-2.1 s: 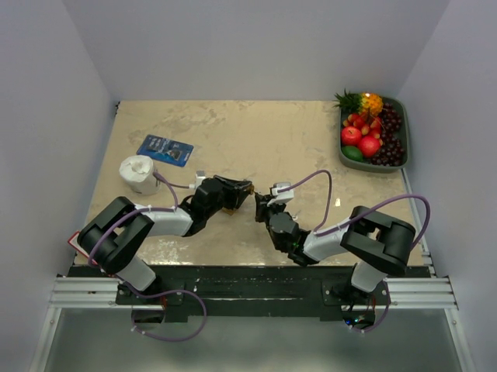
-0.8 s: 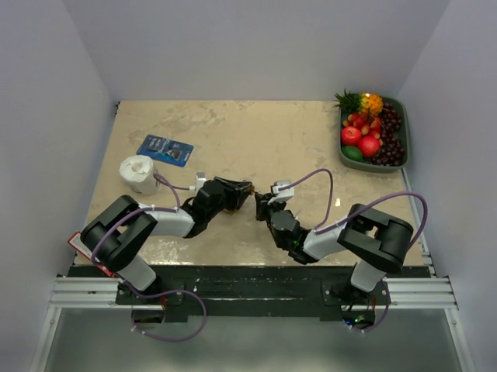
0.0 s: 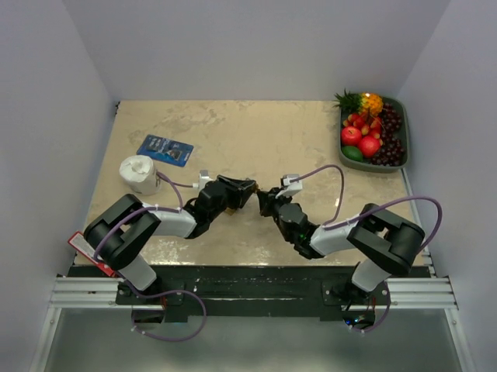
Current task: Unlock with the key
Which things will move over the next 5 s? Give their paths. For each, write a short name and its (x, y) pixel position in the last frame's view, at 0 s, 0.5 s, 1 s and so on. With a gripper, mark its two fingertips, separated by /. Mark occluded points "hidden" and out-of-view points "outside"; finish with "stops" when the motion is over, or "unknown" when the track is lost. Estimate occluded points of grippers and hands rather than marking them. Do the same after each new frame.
small brass padlock: (256, 188) (257, 188) (259, 189) (262, 191) (263, 194) (265, 191) stops
robot's left gripper: (253, 190)/(255, 183) (254, 190)/(256, 183) (257, 192)/(259, 185) (260, 194)/(262, 187) (263, 197)/(265, 190) (264, 195)/(266, 189) stops
robot's right gripper: (259, 190)/(259, 190) (261, 190)/(261, 190) (264, 193)/(264, 193) (266, 196)/(266, 196) (257, 206)/(269, 203) (261, 201)/(279, 198) (264, 202)/(273, 200) (266, 199)/(270, 198) stops

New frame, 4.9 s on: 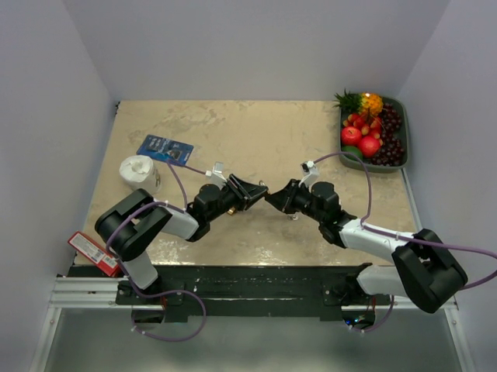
small brass padlock: (264, 188) (264, 187) (265, 185) (272, 181) (259, 182) (255, 193) (253, 200) (252, 201) (251, 200) (246, 194) (243, 190)
robot's left gripper: (264, 193)/(267, 188) (264, 191)/(268, 187) (265, 190)/(268, 187) (270, 184)/(275, 182) (255, 183)/(260, 181) (254, 189)/(257, 192) (255, 197)/(256, 201) (254, 196)/(254, 200) (253, 196)/(254, 200) (249, 193)/(252, 197) (235, 186)/(241, 191)
robot's right gripper: (267, 197)/(268, 197) (267, 196)/(268, 196) (267, 196)/(268, 196) (270, 194)/(277, 193) (265, 191)/(275, 187) (256, 179)/(262, 170) (254, 190)/(256, 180) (254, 193)/(255, 184) (255, 190)/(255, 186) stops

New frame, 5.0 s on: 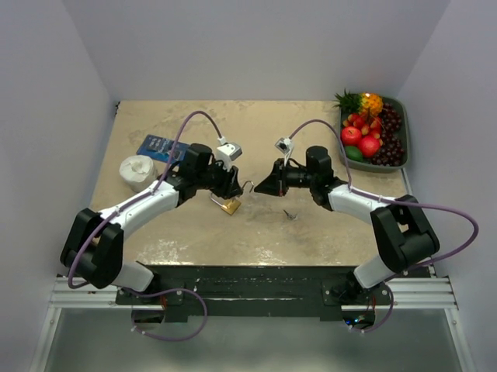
small brass padlock: (243, 190) (248, 186) (257, 168) (254, 154) stops
robot's left gripper: (235, 186)/(241, 191) (239, 185)/(247, 188) (249, 168)/(258, 169) (248, 155)/(257, 155) (243, 151)/(252, 152) (240, 150)/(255, 151) (238, 144)/(260, 146) (226, 123)/(250, 131) (216, 158)/(236, 165) (219, 157)/(238, 165) (220, 157)/(239, 165)
robot's right gripper: (254, 189)/(255, 188) (266, 173)/(274, 171) (285, 167)/(301, 165) (295, 169)/(314, 166) (295, 173)/(314, 170) (294, 177)/(313, 175) (295, 183)/(313, 181) (292, 194)/(308, 191) (275, 209)/(288, 205) (281, 214)/(293, 209) (285, 214)/(292, 211)

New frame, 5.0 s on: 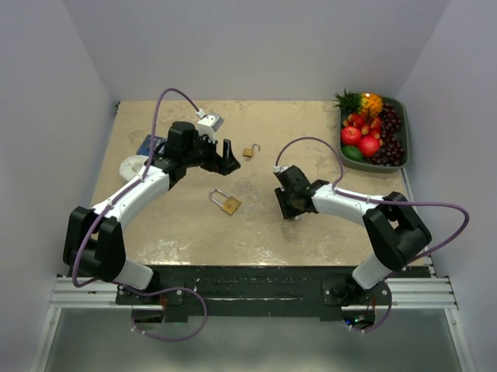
silver keys on a ring: (291, 215) (286, 218) (285, 218) (285, 218) hidden (285, 218) (284, 218) (280, 216) (281, 219) stops
robot's right gripper: (285, 214)/(292, 212) (280, 213)/(280, 213) (267, 203)/(281, 200) (282, 212)/(296, 214) (279, 217)/(290, 220) (282, 214)/(291, 217) (281, 215)/(288, 217) (281, 212)/(286, 212) (284, 213)/(285, 213) (283, 215)/(289, 216) (282, 214)/(289, 215)

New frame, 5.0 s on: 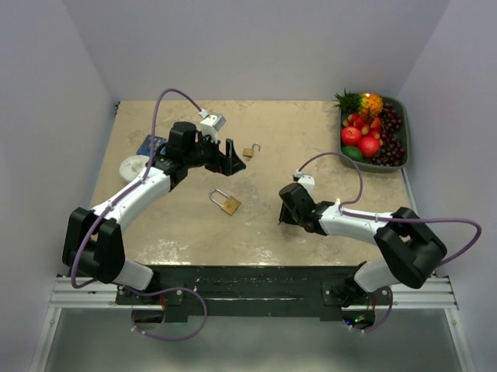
silver keys on a ring: (281, 222) (280, 220) (269, 205) (258, 200) (259, 202) (259, 201) (259, 201) (259, 201) (258, 200) (260, 199) (263, 196)
robot's left gripper: (227, 158)/(245, 166) (229, 160)/(247, 167) (245, 165)/(257, 176) (262, 180)/(263, 195) (266, 200)/(255, 213) (263, 209)/(257, 213) (264, 210)/(259, 211) (265, 202)/(254, 214) (265, 191)/(257, 211) (263, 201)/(261, 208) (265, 199)/(265, 201)
robot's right gripper: (282, 214)/(289, 215) (286, 212)/(286, 212) (273, 198)/(273, 198) (258, 192)/(258, 192) (260, 194)/(260, 194) (261, 193)/(261, 193) (259, 192)/(259, 192) (259, 192)/(259, 192) (259, 190)/(259, 190) (259, 191)/(259, 191) (265, 190)/(265, 190)

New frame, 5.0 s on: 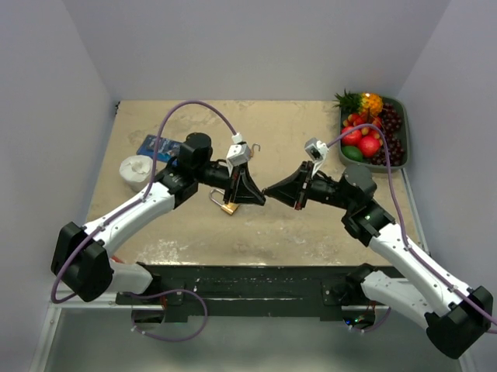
silver keys on a ring: (263, 195) (262, 198) (262, 204) (262, 206) (260, 207) (256, 203) (257, 186) (259, 183) (259, 186) (256, 202) (254, 210)
robot's left gripper: (265, 199)/(264, 201) (260, 199)/(260, 201) (260, 207)/(260, 208) (261, 208)/(261, 210) (259, 207)/(260, 209) (249, 172)/(258, 194) (249, 174)/(257, 188) (254, 180)/(256, 183) (255, 183)/(255, 183) (250, 200)/(250, 200) (248, 212)/(248, 212)
robot's right gripper: (265, 191)/(265, 191) (267, 200)/(274, 189) (263, 203)/(267, 200) (262, 200)/(263, 199) (262, 200)/(262, 200) (260, 197)/(260, 197) (262, 180)/(262, 180) (264, 177)/(264, 177) (264, 178)/(264, 178) (261, 198)/(268, 185) (259, 217)/(262, 208)

